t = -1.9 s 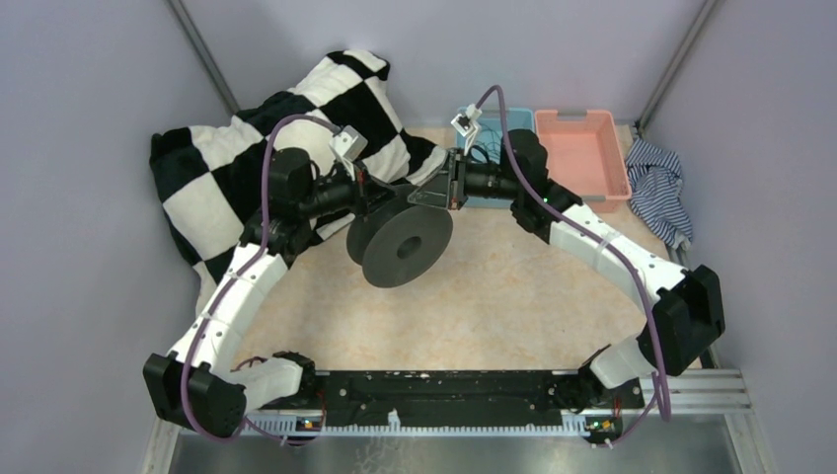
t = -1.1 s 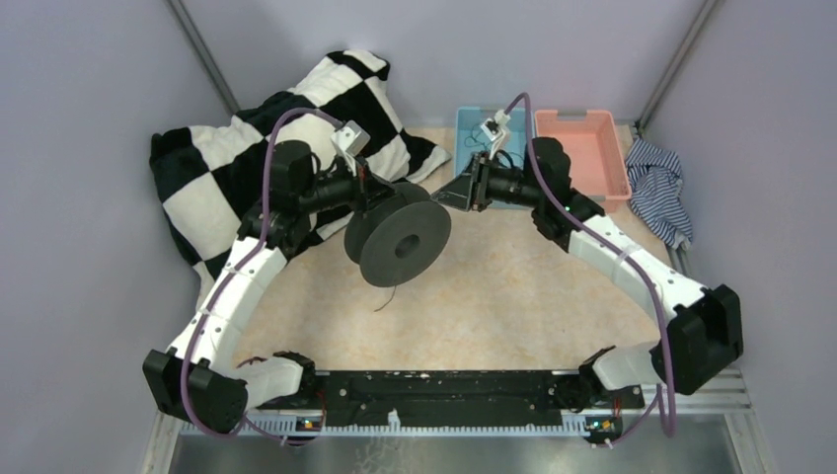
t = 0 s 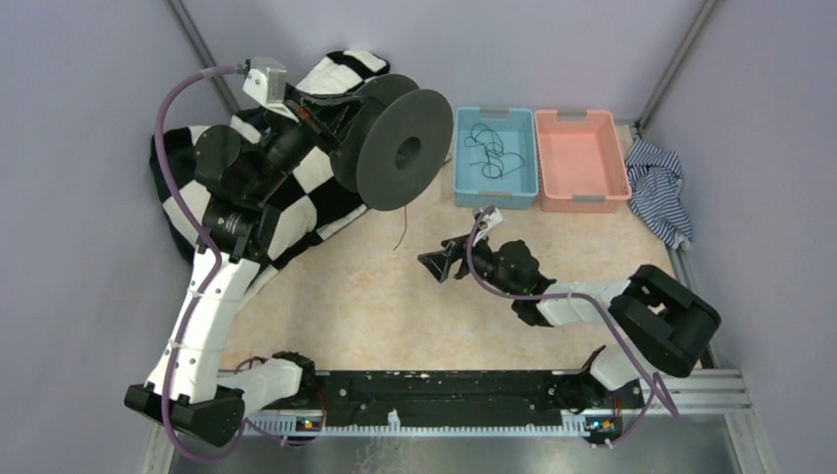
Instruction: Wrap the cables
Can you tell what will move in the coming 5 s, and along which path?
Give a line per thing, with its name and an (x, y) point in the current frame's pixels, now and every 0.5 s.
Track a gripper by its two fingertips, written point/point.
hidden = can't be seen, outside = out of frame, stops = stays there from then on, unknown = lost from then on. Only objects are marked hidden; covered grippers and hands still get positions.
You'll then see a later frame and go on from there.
dark grey spool: (392, 141) (392, 139) (392, 139) (392, 139) (392, 139) (392, 139) (390, 141) (387, 183) (391, 214) (396, 238) (400, 253)
thin black cable: (404, 228) (403, 224) (403, 226) (408, 223) (410, 221) (413, 215) (408, 219) (389, 247) hidden hidden hidden
robot's left gripper: (364, 94)/(364, 94) (364, 91)/(364, 91) (363, 91)/(363, 91) (363, 91)/(363, 91) (363, 91)/(363, 91) (363, 91)/(363, 91) (362, 91)/(362, 91) (366, 148)/(366, 148) (373, 169)/(373, 169) (391, 198)/(391, 198) (405, 212)/(405, 212)
robot's right gripper: (419, 255)/(441, 242) (408, 230)/(429, 218) (402, 224)/(422, 213) (408, 230)/(428, 219) (410, 235)/(429, 223) (397, 225)/(411, 216) (399, 230)/(399, 230) (384, 260)/(385, 260) (366, 243)/(366, 243) (380, 229)/(381, 228) (408, 225)/(408, 224)

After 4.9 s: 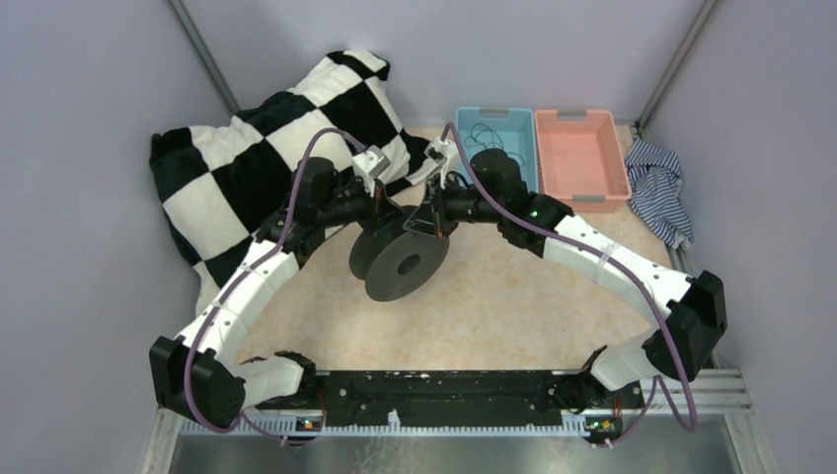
dark grey spool: (399, 253) (404, 254) (410, 259) (416, 269) (420, 285) (421, 296) (410, 299) (391, 316) (391, 316) (391, 316) (400, 315)
thin black cable: hidden hidden hidden hidden hidden hidden hidden (442, 290) (441, 292) (441, 300) (400, 348)
robot's left gripper: (404, 212)/(404, 212) (415, 211)/(415, 211) (423, 217)/(423, 217) (430, 224)/(430, 224) (438, 246)/(438, 246) (441, 261)/(441, 261) (440, 238)/(446, 242) (413, 205)/(429, 209) (331, 236)/(362, 228) (338, 310)/(365, 295) (354, 325)/(380, 313)
robot's right gripper: (405, 224)/(405, 224) (429, 228)/(429, 228) (444, 260)/(444, 260) (442, 280)/(442, 280) (447, 304)/(447, 304) (441, 312)/(441, 312) (439, 300)/(439, 300) (441, 296)/(441, 296) (439, 301)/(439, 301) (439, 311)/(439, 311) (435, 314)/(435, 314)

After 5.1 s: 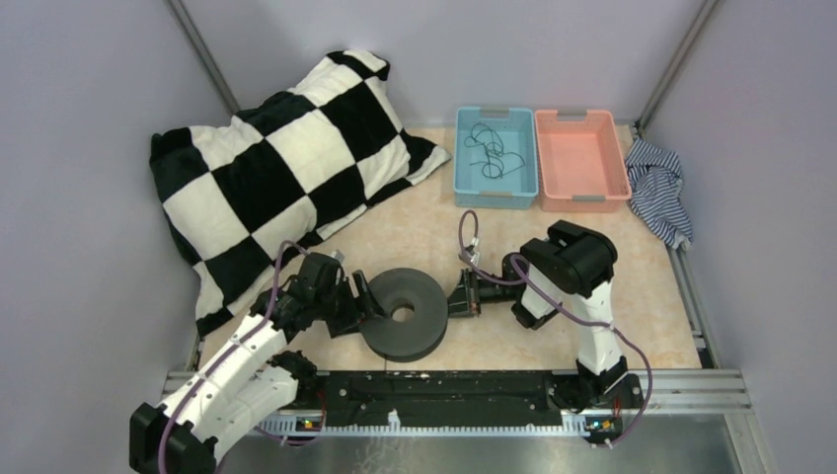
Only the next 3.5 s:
dark grey spool: (403, 314) (414, 300) (404, 279) (399, 275) stops
thin black cable: (386, 364) (430, 357) (441, 320) (442, 312) stops
robot's left gripper: (362, 329)/(386, 316) (392, 340)/(416, 327) (412, 321)/(437, 308) (415, 310)/(439, 299) (421, 294)/(447, 286) (389, 244)/(424, 243) (353, 217)/(392, 218) (345, 211)/(381, 205)
robot's right gripper: (434, 313)/(434, 314) (430, 307)/(430, 307) (427, 288)/(427, 288) (432, 285)/(438, 287) (451, 276)/(463, 275) (510, 244)/(550, 244) (542, 229)/(588, 233) (544, 225)/(590, 228)

